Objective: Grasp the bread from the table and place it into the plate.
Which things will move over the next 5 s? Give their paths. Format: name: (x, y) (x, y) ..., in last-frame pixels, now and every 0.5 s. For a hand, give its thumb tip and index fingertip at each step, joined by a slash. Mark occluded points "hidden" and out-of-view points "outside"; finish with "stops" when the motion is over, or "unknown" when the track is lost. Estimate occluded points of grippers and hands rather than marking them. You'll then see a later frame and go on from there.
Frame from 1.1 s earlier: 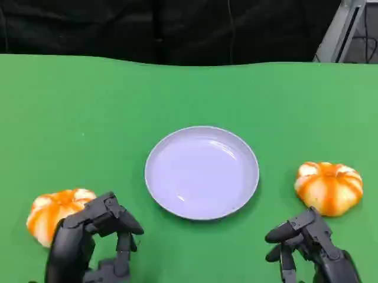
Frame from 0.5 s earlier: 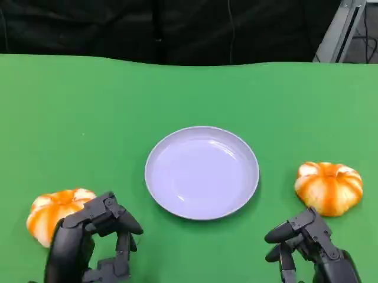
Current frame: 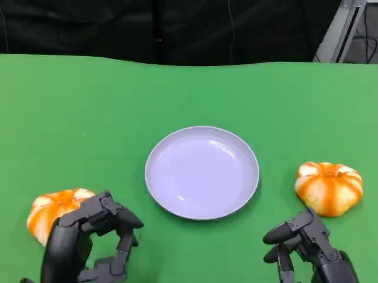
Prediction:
orange-striped round bread: (63, 217) (63, 217) (63, 217) (63, 217) (63, 216) (65, 213) (69, 209) (101, 186) (139, 159) (177, 132) (198, 138)
left robot hand: (129, 229)/(142, 225) (119, 231)/(123, 190) (110, 233)/(105, 155) (84, 239)/(90, 168) (75, 236)/(79, 179) (80, 231)/(78, 187) (89, 225)/(82, 192) (114, 206)/(111, 178) (142, 184)/(145, 158) (170, 162)/(179, 139) (189, 165)/(200, 141)
right robot hand: (282, 245)/(264, 240) (280, 246)/(261, 241) (278, 247)/(259, 242) (279, 248)/(259, 243) (279, 249)/(260, 244) (279, 249)/(260, 243) (279, 247)/(259, 241) (277, 248)/(258, 242) (275, 250)/(256, 244) (273, 251)/(254, 246) (270, 253)/(251, 247)

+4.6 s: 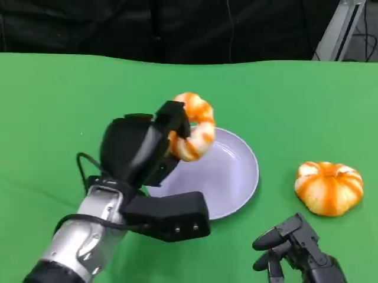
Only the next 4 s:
orange-striped round bread: (185, 127) (201, 140) (215, 159) (220, 168) stops
left robot hand: (176, 158)/(185, 135) (192, 167)/(204, 142) (198, 177)/(216, 137) (193, 186)/(211, 141) (183, 190)/(195, 144) (170, 193)/(177, 139) (157, 196)/(159, 133) (122, 200)/(133, 177) (107, 215)/(124, 210)

